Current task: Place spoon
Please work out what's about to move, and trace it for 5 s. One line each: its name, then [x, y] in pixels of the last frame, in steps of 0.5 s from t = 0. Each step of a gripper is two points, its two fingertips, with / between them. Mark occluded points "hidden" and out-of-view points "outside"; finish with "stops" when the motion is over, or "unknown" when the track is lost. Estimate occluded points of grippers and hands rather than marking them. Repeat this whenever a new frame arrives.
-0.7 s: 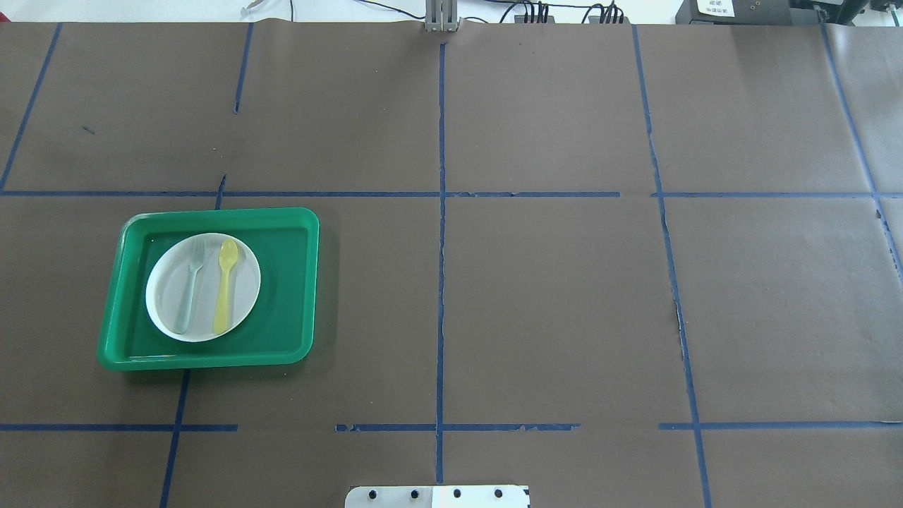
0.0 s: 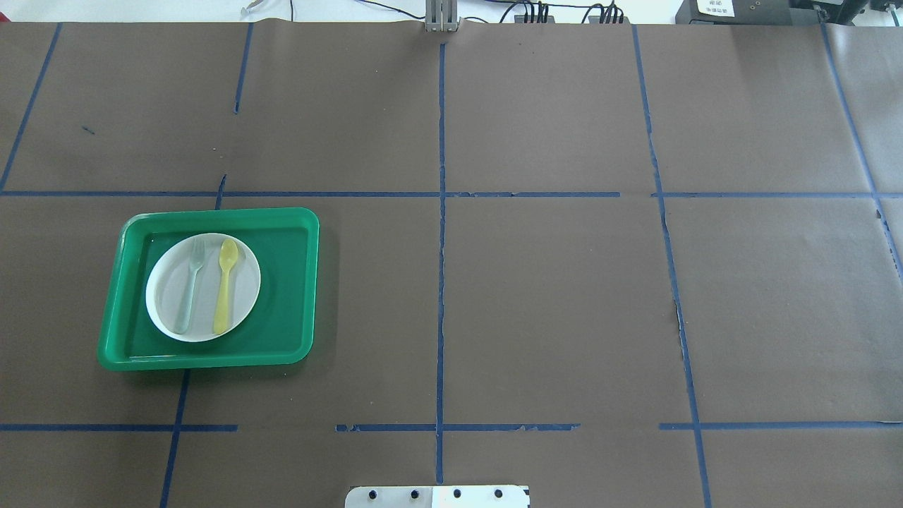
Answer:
yellow plastic spoon: [224, 284] [224, 284] [224, 284] [224, 284] [224, 284] [224, 284] [223, 283] [226, 277] [240, 261] [259, 267] [276, 277]
robot's left gripper: outside outside [97, 229]/[150, 230] [183, 264]/[229, 263] [213, 289]/[238, 289] [217, 293]/[234, 292] [220, 293]/[230, 293] [220, 289]/[230, 288] [247, 272]/[257, 270] [274, 288]/[286, 286] [241, 279]/[293, 272]

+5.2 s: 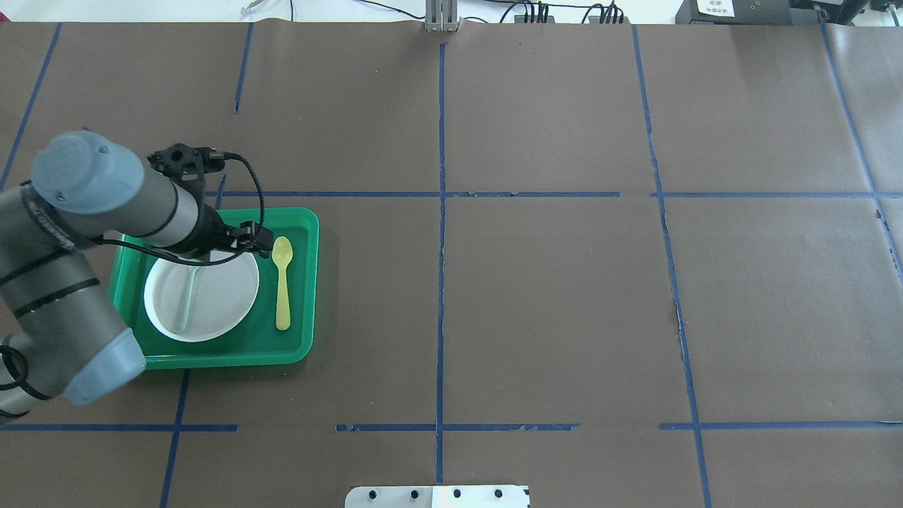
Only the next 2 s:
robot's left gripper: [211, 256]/[265, 252] [39, 180]/[98, 190] outside outside outside

